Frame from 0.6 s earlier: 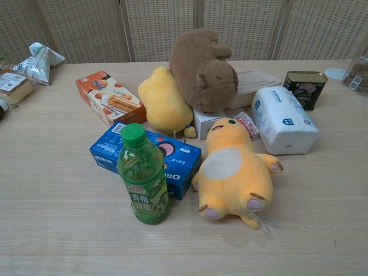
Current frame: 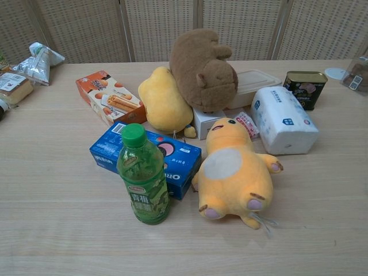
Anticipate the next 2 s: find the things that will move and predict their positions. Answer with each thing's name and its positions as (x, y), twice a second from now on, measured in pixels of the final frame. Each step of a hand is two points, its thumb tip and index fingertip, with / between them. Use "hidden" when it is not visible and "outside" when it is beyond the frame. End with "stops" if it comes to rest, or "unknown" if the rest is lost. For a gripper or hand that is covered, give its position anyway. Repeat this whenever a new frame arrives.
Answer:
left robot hand: outside outside (49, 193)/(104, 110) (120, 207)/(155, 133) (148, 208)/(168, 143)

